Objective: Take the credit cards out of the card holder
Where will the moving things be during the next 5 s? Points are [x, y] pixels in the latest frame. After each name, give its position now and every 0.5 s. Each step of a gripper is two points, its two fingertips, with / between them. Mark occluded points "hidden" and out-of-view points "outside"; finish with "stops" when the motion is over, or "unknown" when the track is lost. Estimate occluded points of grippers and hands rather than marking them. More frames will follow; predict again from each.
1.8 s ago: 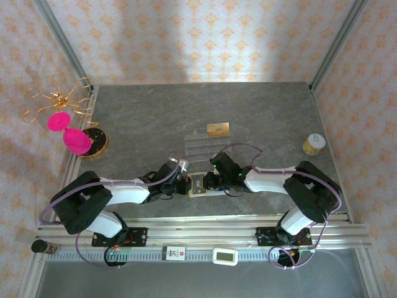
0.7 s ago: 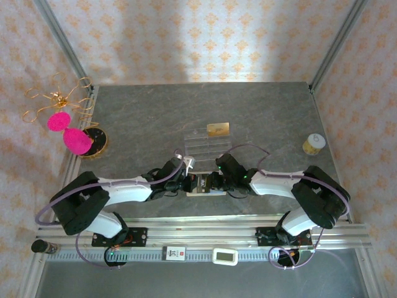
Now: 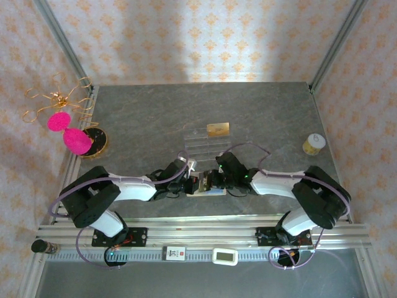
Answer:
black credit card: [207, 181] [214, 171] [210, 139] [205, 132] [201, 132] [194, 133] [202, 123] [204, 121] [199, 127] [197, 130] [196, 130]
robot's left gripper: [199, 183]/[199, 183] [197, 170]/[201, 170] [190, 144]/[195, 145] [193, 140]/[194, 141] [189, 138]/[191, 140] [188, 138]/[189, 139] [195, 130]/[195, 130] [192, 128]/[192, 128] [193, 125]/[193, 125] [190, 129]/[190, 129] [191, 128]/[191, 128]
robot's right gripper: [208, 181]/[209, 181] [217, 170]/[217, 170] [213, 140]/[213, 140] [207, 134]/[207, 134] [203, 134]/[203, 134] [196, 135]/[196, 135] [228, 131]/[232, 132] [240, 137]/[244, 139] [238, 136]/[242, 138] [236, 136]/[240, 138] [235, 135]/[239, 137]

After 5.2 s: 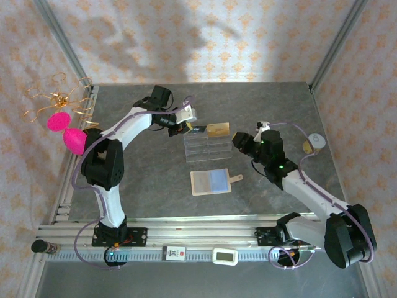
robot's left gripper: [191, 129]/[191, 129] [190, 126]/[191, 129] [188, 101]/[193, 109] [178, 133]/[183, 134] [176, 147]/[180, 147] [189, 173]/[189, 173] [202, 180]/[202, 180] [213, 179]/[213, 179] [191, 182]/[191, 182] stops
robot's right gripper: [235, 136]/[239, 138] [233, 136]/[238, 138] [220, 146]/[228, 148] [197, 179]/[206, 176] [198, 180]/[201, 179] [199, 180]/[199, 180] [201, 176]/[208, 175] [215, 169]/[221, 169] [199, 179]/[202, 179] [201, 184]/[204, 184] [203, 182]/[203, 182]

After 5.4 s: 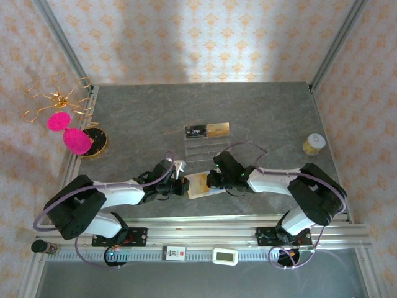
gold credit card: [202, 184] [202, 184] [202, 183] [207, 178] [209, 159] [208, 133] [198, 135] [206, 130] [213, 124] [218, 124] [221, 125]
robot's left gripper: [190, 184]/[190, 184] [195, 185]/[195, 185] [196, 185]/[196, 185] [196, 184]/[196, 184] [193, 158]/[197, 158] [192, 145]/[194, 146] [192, 144]/[192, 144] [191, 142]/[191, 142] [208, 125]/[208, 125] [215, 120]/[215, 120] [216, 124]/[216, 124]
robot's right gripper: [208, 182]/[208, 182] [207, 181]/[207, 181] [205, 182]/[207, 182] [215, 179]/[215, 179] [215, 159]/[215, 159] [214, 135]/[214, 135] [205, 137]/[205, 137] [204, 142]/[205, 142] [241, 142]/[243, 143] [246, 146]/[248, 147] [245, 148]/[247, 149]

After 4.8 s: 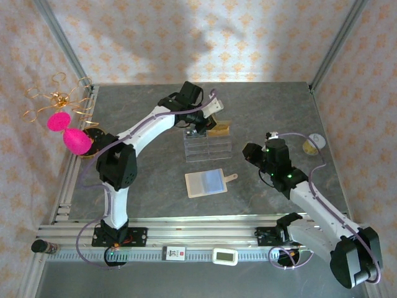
robot's left gripper: [216, 124]/[216, 124] [218, 121]/[218, 121] [218, 123]/[218, 123] [215, 124]/[216, 128] [214, 118]/[216, 123] [191, 125]/[199, 131] [138, 143]/[158, 138] [96, 137]/[118, 127] [110, 144]/[131, 138] [107, 141]/[128, 134] [106, 141]/[128, 134]
robot's right gripper: [246, 147]/[247, 148] [244, 147]/[246, 148] [245, 147]/[246, 148] [244, 147]/[246, 148] [239, 146]/[244, 149] [214, 172]/[221, 172] [215, 165]/[233, 167] [231, 154]/[250, 160] [262, 134]/[279, 147] [281, 135]/[301, 146] [277, 136]/[298, 145]

